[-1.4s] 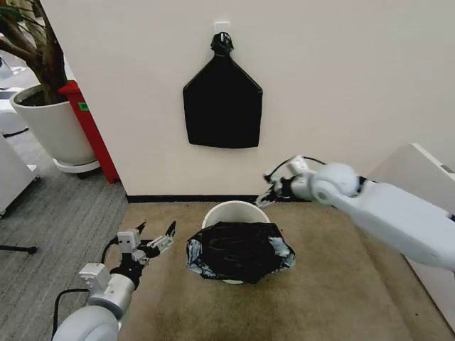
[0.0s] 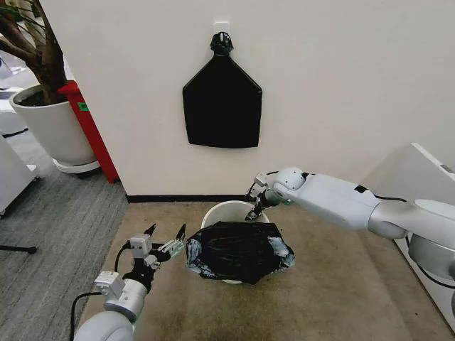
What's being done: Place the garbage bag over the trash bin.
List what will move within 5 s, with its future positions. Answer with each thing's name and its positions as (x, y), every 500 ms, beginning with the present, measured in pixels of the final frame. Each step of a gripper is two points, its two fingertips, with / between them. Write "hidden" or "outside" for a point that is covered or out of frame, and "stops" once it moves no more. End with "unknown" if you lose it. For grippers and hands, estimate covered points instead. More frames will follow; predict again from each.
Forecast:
black garbage bag: (240, 251) (232, 242) (224, 233) (216, 223) (220, 231) (223, 238) (222, 242) stops
white trash bin: (236, 242) (234, 236) (232, 229) (230, 222) (236, 232) (243, 242) stops
robot's right gripper: (253, 209)/(246, 218) (246, 210)/(245, 211) (255, 199)/(255, 199) (261, 211)/(260, 210) (273, 229)/(273, 228) (273, 243)/(273, 243) (276, 250)/(272, 247) (289, 242)/(272, 230) (258, 218)/(235, 208) (246, 228)/(223, 221) (244, 232)/(224, 222)

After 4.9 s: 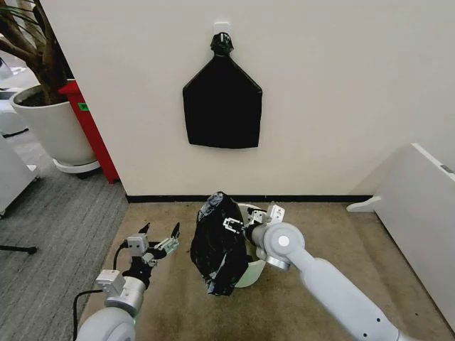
black garbage bag: (219, 243) (220, 243) (221, 243) (223, 243) (227, 244) (229, 243) (231, 243) (233, 243) stops
robot's left gripper: (148, 225)/(176, 224) (150, 226)/(177, 225) (154, 226)/(181, 226) (158, 227)/(185, 227) (171, 228)/(197, 231) (170, 219)/(195, 222) (192, 222)/(217, 226) (197, 226)/(222, 228) (200, 230)/(224, 233) (206, 236)/(229, 239) (210, 239)/(226, 241)
robot's right gripper: (245, 230)/(224, 220) (241, 232)/(228, 226) (239, 233)/(234, 230) (239, 229)/(239, 229) (252, 226)/(252, 226) (259, 227)/(258, 227) (259, 227)/(259, 227) (263, 229)/(263, 229) (264, 228)/(264, 228) (264, 230)/(264, 229) (265, 232)/(265, 232)

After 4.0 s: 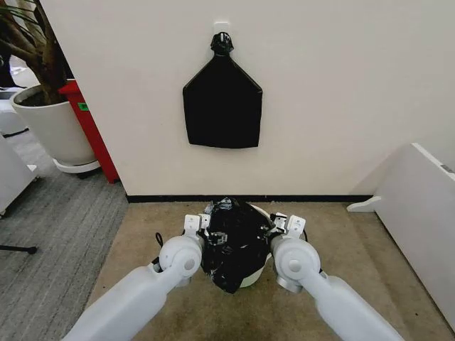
black garbage bag: (234, 244) (234, 244) (236, 244) (239, 244) (242, 238) (245, 216) (247, 200) (245, 199) (245, 200) (243, 201) (240, 201)
white trash bin: (240, 245) (241, 245) (242, 245) (246, 246) (250, 241) (249, 219) (240, 203) (239, 204) (239, 206) (237, 206) (234, 206)
robot's left gripper: (200, 230)/(224, 233) (206, 236)/(229, 239) (210, 239)/(226, 241) (217, 241)/(220, 241) (220, 237)/(221, 237) (217, 207)/(218, 207) (206, 189)/(207, 189) (205, 188)/(205, 188) (207, 191)/(208, 191) (204, 191)/(204, 191) (201, 192)/(201, 192)
robot's right gripper: (264, 228)/(264, 228) (264, 230)/(264, 229) (265, 232)/(265, 232) (266, 232)/(266, 232) (265, 230)/(265, 230) (271, 210)/(271, 210) (293, 193)/(293, 193) (289, 196)/(289, 196) (283, 202)/(282, 202) (303, 195)/(289, 195) (298, 170)/(272, 178)

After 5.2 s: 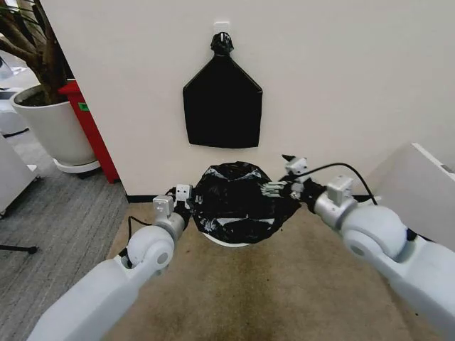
black garbage bag: (242, 202) (240, 200) (241, 198) (242, 204) (243, 210) (244, 218) (243, 220) (238, 212) (231, 198) (223, 185) (223, 180)
white trash bin: (234, 207) (233, 204) (235, 203) (238, 211) (241, 218) (242, 222) (241, 223) (237, 215) (230, 201) (223, 187) (223, 183)
robot's left gripper: (201, 191)/(202, 191) (201, 182)/(201, 182) (203, 180)/(203, 180) (205, 181)/(205, 182) (212, 189)/(212, 189) (210, 192)/(211, 192) (210, 192)/(211, 193) (209, 193)/(209, 193) (187, 189)/(188, 189) (188, 173)/(188, 173) (191, 168)/(191, 168)
robot's right gripper: (281, 158)/(256, 175) (258, 156)/(237, 179) (253, 155)/(242, 169) (246, 158)/(246, 158) (257, 154)/(257, 154) (273, 174)/(273, 174) (283, 173)/(276, 179) (287, 170)/(273, 174) (289, 176)/(266, 165) (273, 216)/(254, 193) (266, 222)/(248, 199)

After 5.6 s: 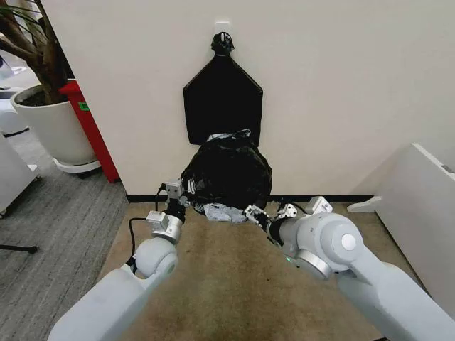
black garbage bag: (227, 178) (228, 183) (229, 187) (228, 192) (228, 197) (224, 196) (220, 194) (229, 200) (236, 203) (240, 208) (244, 213)
white trash bin: (226, 180) (227, 183) (227, 186) (227, 190) (227, 196) (223, 194) (220, 194) (229, 197) (236, 199) (241, 203) (245, 210)
robot's left gripper: (192, 167)/(192, 167) (189, 169)/(190, 169) (191, 174)/(191, 174) (191, 185)/(191, 185) (195, 199)/(196, 199) (191, 196)/(191, 196) (189, 187)/(189, 187) (198, 179)/(199, 179) (205, 177)/(205, 178) (208, 180)/(209, 180) (213, 187)/(213, 187)
robot's right gripper: (265, 234)/(245, 212) (263, 245)/(241, 226) (268, 249)/(245, 232) (283, 243)/(260, 230) (289, 239)/(265, 229) (289, 237)/(264, 228) (299, 199)/(275, 193) (293, 172)/(277, 168) (285, 183)/(268, 181) (291, 182)/(273, 179) (296, 177)/(278, 173)

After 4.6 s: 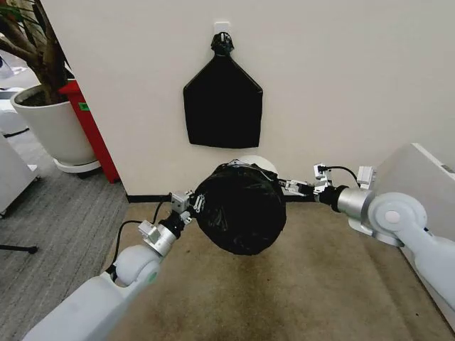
black garbage bag: (240, 209) (244, 213) (242, 214) (230, 204) (223, 194) (233, 200) (236, 204) (237, 204) (240, 204) (238, 202) (229, 199)
white trash bin: (242, 204) (245, 212) (242, 214) (230, 204) (224, 195) (235, 204) (238, 209) (239, 207) (240, 205) (239, 201) (229, 197)
robot's left gripper: (209, 181)/(209, 182) (213, 188)/(213, 188) (211, 190)/(211, 191) (195, 194)/(195, 194) (190, 200)/(191, 200) (208, 224)/(208, 224) (207, 224)/(208, 224) (209, 224)/(209, 224) (210, 222)/(211, 222) (210, 219)/(210, 218) (199, 207)/(199, 207)
robot's right gripper: (292, 182)/(274, 179) (296, 176)/(278, 172) (299, 174)/(281, 169) (303, 180)/(285, 173) (303, 223)/(289, 213) (297, 236)/(282, 219) (303, 239)/(287, 221) (289, 242)/(273, 224) (295, 260)/(278, 244) (297, 257)/(279, 241) (313, 218)/(290, 206)

